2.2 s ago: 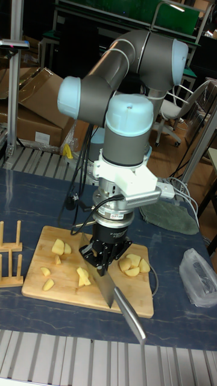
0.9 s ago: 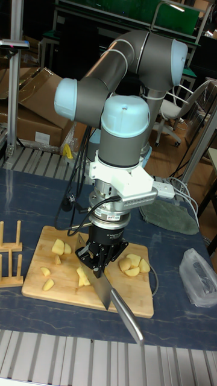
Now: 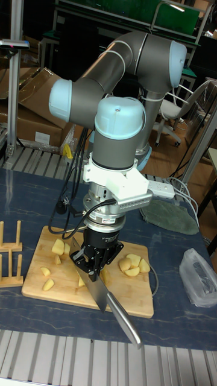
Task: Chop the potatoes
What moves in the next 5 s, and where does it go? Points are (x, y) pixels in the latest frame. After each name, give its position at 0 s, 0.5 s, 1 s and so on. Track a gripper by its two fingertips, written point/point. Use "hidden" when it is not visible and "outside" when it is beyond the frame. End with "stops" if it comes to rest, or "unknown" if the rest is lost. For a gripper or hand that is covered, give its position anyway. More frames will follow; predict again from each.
steel cleaver: (103, 292) (103, 293) (104, 292) (106, 290) (108, 288) (109, 287) (106, 288) (103, 289) (103, 288) (107, 286) (111, 285)
black two-finger gripper: (92, 281)/(95, 281) (92, 282)/(94, 281) (93, 281)/(95, 280) (95, 279)/(98, 278) (97, 277)/(99, 277) (98, 276)/(100, 275) (95, 277)/(98, 276) (92, 278)/(95, 278) (93, 277)/(95, 276) (96, 276)/(99, 275) (101, 274)/(103, 274)

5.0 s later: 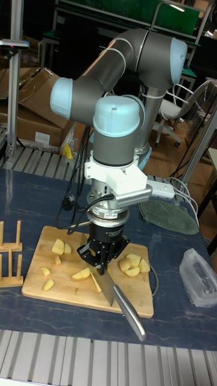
steel cleaver: (111, 285) (112, 286) (108, 290) (104, 295) (112, 299) (120, 304) (127, 309) (134, 320) (130, 319) (127, 318) (124, 315)
black two-finger gripper: (101, 274)/(103, 274) (102, 275)/(105, 275) (98, 279)/(100, 278) (92, 284)/(95, 284) (100, 288)/(103, 287) (108, 292)/(110, 291) (115, 297)/(118, 296) (121, 306)/(124, 306) (118, 307)/(121, 306) (114, 307)/(117, 306) (112, 304)/(115, 303)

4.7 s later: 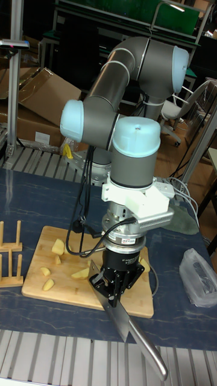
steel cleaver: (125, 318) (124, 312) (122, 308) (118, 302) (114, 296) (111, 291) (109, 287) (104, 284) (96, 283) (90, 282) (84, 281)
potato wedge: (81, 274) (81, 273) (80, 272) (78, 271) (77, 270) (76, 269) stops
black two-finger gripper: (113, 307)/(116, 306) (112, 302)/(114, 301) (110, 297)/(113, 297) (106, 292)/(109, 291) (103, 286)/(105, 286) (100, 281)/(103, 281) (99, 276)/(102, 275) (95, 272)/(98, 272) (89, 270)/(92, 270) (84, 267)/(88, 267) (80, 265)/(83, 265)

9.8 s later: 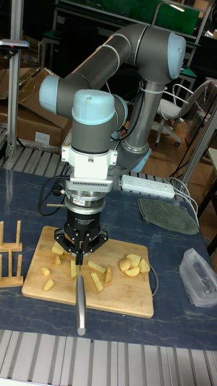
steel cleaver: (80, 280) (80, 282) (80, 283) (80, 282) (80, 280) (80, 278) (83, 282) (87, 287) (91, 291) (90, 289) (87, 286)
potato wedge: (75, 269) (75, 269) (75, 269) (75, 268) (75, 268) (75, 268) (77, 271) (80, 275) (83, 279) (81, 279) (78, 279)
black two-finger gripper: (77, 265)/(80, 265) (78, 266)/(81, 266) (78, 267)/(81, 267) (77, 266)/(81, 266) (77, 264)/(80, 264) (77, 262)/(80, 262) (80, 266)/(83, 266) (84, 271)/(87, 271) (88, 276)/(91, 276) (86, 275)/(89, 275) (82, 271)/(85, 271)

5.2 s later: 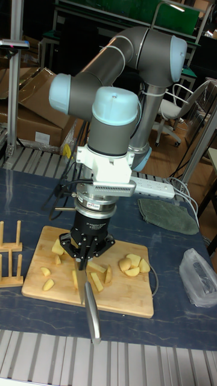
steel cleaver: (86, 284) (83, 282) (84, 282) (87, 284) (91, 286) (89, 286) (87, 286) (86, 285) stops
black two-finger gripper: (80, 270)/(83, 270) (77, 268)/(80, 268) (78, 268)/(81, 268) (82, 270)/(85, 270) (85, 272)/(88, 272) (84, 272)/(87, 272) (81, 273)/(84, 273) (80, 272)/(83, 272) (79, 271)/(82, 271) stops

